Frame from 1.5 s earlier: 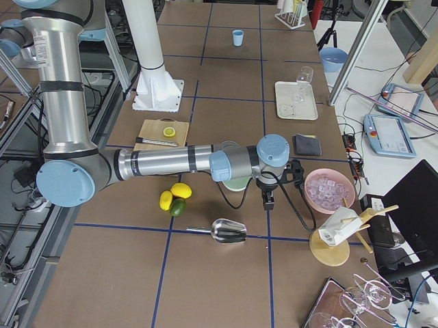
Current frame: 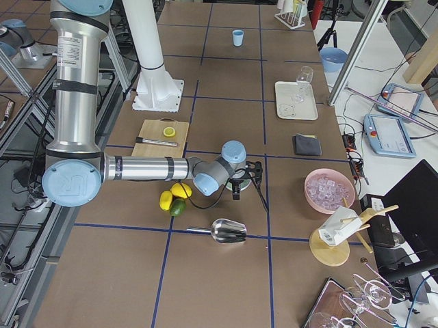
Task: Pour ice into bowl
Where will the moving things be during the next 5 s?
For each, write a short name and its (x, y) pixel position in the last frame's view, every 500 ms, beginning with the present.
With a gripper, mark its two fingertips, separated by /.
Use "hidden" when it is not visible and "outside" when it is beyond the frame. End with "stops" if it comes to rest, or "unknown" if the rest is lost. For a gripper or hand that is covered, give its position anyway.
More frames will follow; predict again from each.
pale green bowl: (237, 181) (237, 180) (238, 168) (242, 145) (251, 103) (253, 87) (251, 84) (248, 81) (246, 80) (245, 78) (242, 76)
light blue cup: (237, 38) (237, 38) (237, 38) (237, 38) (237, 38) (238, 38) (238, 38) (238, 38) (240, 35) (242, 33) (244, 30)
robot's left gripper: outside (252, 1)/(249, 8) (249, 8)/(247, 15) (241, 13)/(240, 19) (233, 26)/(232, 32) (231, 32)/(231, 38) (236, 31)/(237, 38) (238, 36)/(239, 43) (239, 37)/(240, 44) (241, 37)/(242, 43) (247, 30)/(247, 35)
robot's right gripper: (237, 178)/(237, 196) (234, 183)/(234, 197) (233, 185)/(233, 186) (242, 150)/(242, 151) (249, 107)/(249, 107) (244, 90)/(244, 91) (242, 89)/(242, 90) (242, 89)/(242, 90) (242, 89)/(242, 89) (241, 88)/(241, 89) (238, 84)/(238, 85)

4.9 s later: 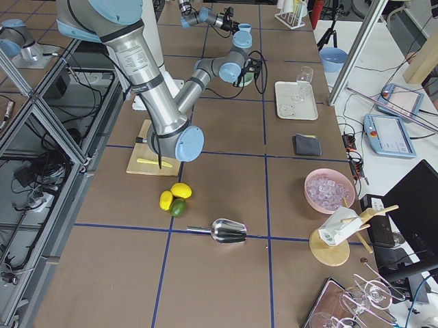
pale green bowl: (243, 77) (239, 74) (235, 74) stops
light blue cup: (244, 31) (247, 27) (249, 24) (248, 27) (246, 31) (243, 35) (236, 41) (235, 43) stops
robot's left gripper: (246, 32)/(246, 37) (249, 26)/(249, 31) (252, 23)/(252, 29) (253, 23)/(252, 29) (251, 27)/(250, 34) (247, 35)/(246, 44) (241, 39)/(239, 49) (240, 43)/(238, 53) (241, 43)/(239, 54) (242, 43)/(239, 52) (242, 42)/(239, 50)
robot's right gripper: (238, 85)/(237, 86) (237, 81)/(237, 81) (233, 81)/(233, 82) (234, 74)/(233, 81) (242, 68)/(239, 81) (246, 81)/(244, 95) (244, 90)/(242, 105) stops

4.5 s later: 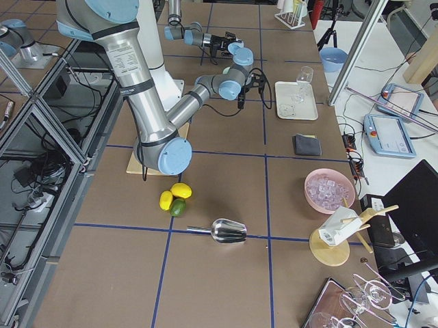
light blue cup: (235, 47) (236, 45) (237, 43) (237, 42) (237, 40) (238, 39) (239, 36) (246, 30) (253, 24) (255, 19) (257, 15)
robot's left gripper: (242, 43)/(239, 52) (242, 42)/(239, 50) (242, 40)/(240, 47) (242, 39)/(241, 45) (242, 39)/(241, 45) (242, 35)/(241, 42) (244, 36)/(241, 43) (253, 29)/(248, 36) (262, 17)/(256, 25) stops
robot's right gripper: (243, 93)/(241, 108) (243, 93)/(241, 108) (243, 93)/(241, 107) (243, 92)/(241, 107) (243, 92)/(241, 107) (242, 87)/(240, 102) (244, 77)/(241, 91) (243, 71)/(240, 85) (238, 68)/(235, 81) (235, 71)/(233, 83) (234, 74)/(232, 85)

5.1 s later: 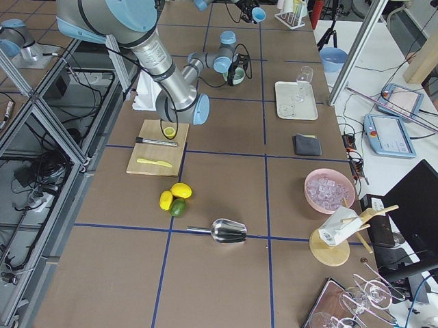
pale green bowl: (234, 75) (236, 73) (238, 71) (240, 70) (244, 78) (249, 86) (252, 94) (250, 102) (246, 111) (241, 120) (236, 138)
light blue cup: (257, 14) (256, 17) (255, 20) (254, 22) (249, 25) (244, 29) (240, 32) (239, 36) stops
robot's left gripper: (261, 15)/(256, 24) (259, 18)/(255, 26) (260, 21)/(256, 29) (256, 22)/(254, 28) (251, 23)/(250, 28) (244, 30)/(244, 35) (242, 32)/(242, 37) (242, 35)/(242, 40) (241, 34)/(241, 41) (241, 29)/(241, 36) (244, 22)/(243, 31)
robot's right gripper: (233, 75)/(231, 85) (231, 79)/(230, 86) (232, 82)/(232, 83) (239, 77)/(239, 78) (244, 82)/(244, 83) (249, 95)/(249, 96) (252, 104)/(252, 105) (249, 112)/(249, 113) (246, 121)/(246, 121) (244, 127)/(244, 127) (235, 147)/(235, 148)

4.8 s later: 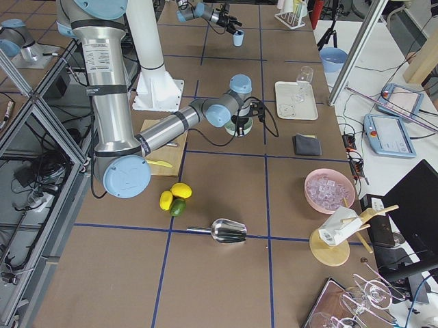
pale green bowl: (239, 125) (233, 156) (232, 173) (234, 179) stops
robot's left gripper: (242, 26)/(241, 33) (250, 17)/(248, 26) (254, 14)/(250, 23) (255, 15)/(251, 24) (254, 13)/(251, 22) (256, 8)/(252, 17) outside/(253, 8) outside/(246, 2) outside outside outside
robot's right gripper: (239, 136)/(239, 137) (233, 166)/(233, 167) (229, 187)/(229, 188) (234, 186)/(234, 187) (238, 174)/(239, 189) (241, 180)/(245, 200) (242, 190)/(248, 211) (234, 192)/(239, 215) stops

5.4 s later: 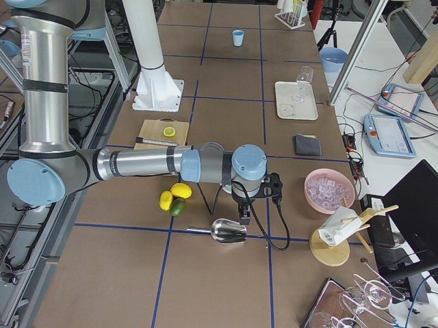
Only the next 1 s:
robot's right gripper: (241, 194)/(243, 219) (246, 200)/(249, 225) (246, 202)/(248, 227)

